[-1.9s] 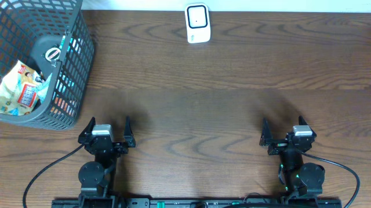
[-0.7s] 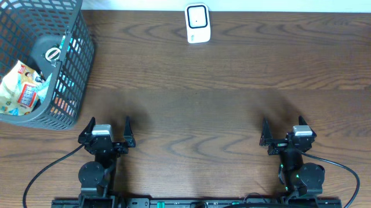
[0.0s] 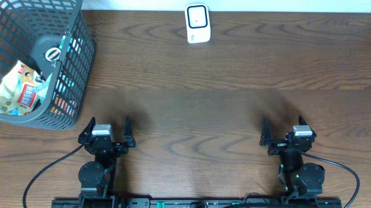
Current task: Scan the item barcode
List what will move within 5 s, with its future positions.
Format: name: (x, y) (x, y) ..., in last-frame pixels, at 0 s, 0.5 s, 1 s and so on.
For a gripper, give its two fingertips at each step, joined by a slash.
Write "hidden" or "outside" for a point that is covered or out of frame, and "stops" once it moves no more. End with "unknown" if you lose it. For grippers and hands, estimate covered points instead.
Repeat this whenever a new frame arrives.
robot's left gripper: (95, 117)/(127, 117) (95, 117)/(127, 117) (95, 117)/(127, 117) (95, 117)/(127, 117) (117, 112)/(146, 121) (90, 110)/(129, 130) (55, 24)/(107, 40) outside outside (5, 63)/(36, 51) (29, 77)/(54, 61)

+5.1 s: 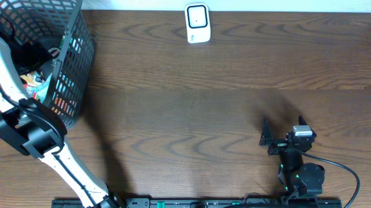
teal wrapped packet: (51, 87) (51, 87) (51, 87) (53, 83) (60, 62) (68, 41) (107, 47) (167, 73) (191, 83) stops
robot's left gripper: (27, 80)/(51, 63) (40, 92)/(62, 75) (42, 91)/(64, 75) (57, 87)/(60, 85) (32, 67)/(33, 66) outside (157, 36)/(158, 36) (156, 62)/(180, 63) (28, 9)/outside outside/(26, 48) (6, 71)/(34, 73)

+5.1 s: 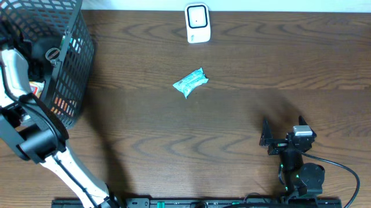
colourful snack bag: (20, 90) (19, 90) (18, 71) (17, 52) (36, 35) (98, 36) (170, 48) (215, 66) (222, 71) stops
robot's left gripper: (7, 75)/(34, 78) outside/(23, 84) (13, 95)/(32, 96) (40, 88)/(41, 88) outside outside (179, 44)/(180, 43) (201, 63)/(220, 56) (144, 4)/outside outside/(10, 35) (23, 101)/(42, 78)

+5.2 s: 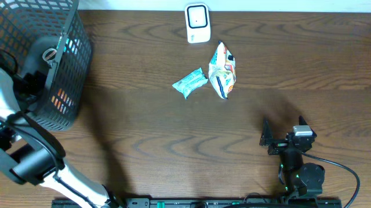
small orange pack: (61, 101) (64, 101) (67, 102) hidden hidden (141, 27) hidden hidden hidden (193, 65) (193, 65)
robot's left gripper: (34, 110)/(53, 89) (55, 103)/(74, 89) (61, 111)/(75, 100) (53, 98)/(55, 96) outside (156, 33)/(160, 31) (195, 60)/(201, 61) (199, 68)/(220, 72) (160, 25)/(185, 27) outside/(13, 3) (6, 36)/(27, 21)

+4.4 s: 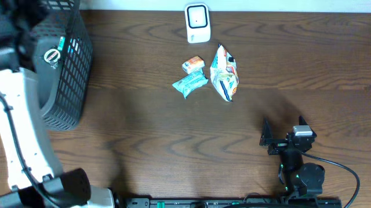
green and white tissue pack: (68, 44) (68, 44) (68, 44) (68, 44) hidden (51, 44) (22, 12) (110, 28) (177, 49) (202, 70) (206, 75)
robot's left gripper: outside outside/(16, 19) (35, 41)/(53, 29) (69, 51)/(81, 35) (72, 46)/(75, 41) (53, 45)/(54, 44) (19, 19)/(21, 16) (128, 30)/(130, 30) (193, 58)/(195, 58) (203, 71)/(219, 72) (129, 16)/(150, 12)

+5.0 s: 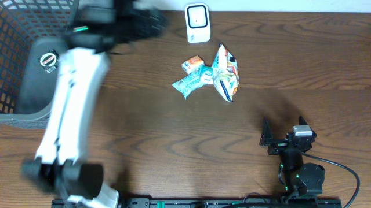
dark packet with round white label: (49, 61) (49, 61) (49, 61) (49, 61) (50, 62) (50, 62) hidden hidden (183, 62) (179, 74) (174, 79)
robot's left gripper: (144, 23)/(164, 20) outside/(21, 10) (7, 43)/(30, 31) (32, 60)/(53, 51) (41, 65)/(61, 55) (44, 65)/(57, 58) outside/(14, 3) (132, 18)/(149, 16) (178, 56)/(194, 58) (175, 71)/(198, 74) (174, 62)/(200, 64)

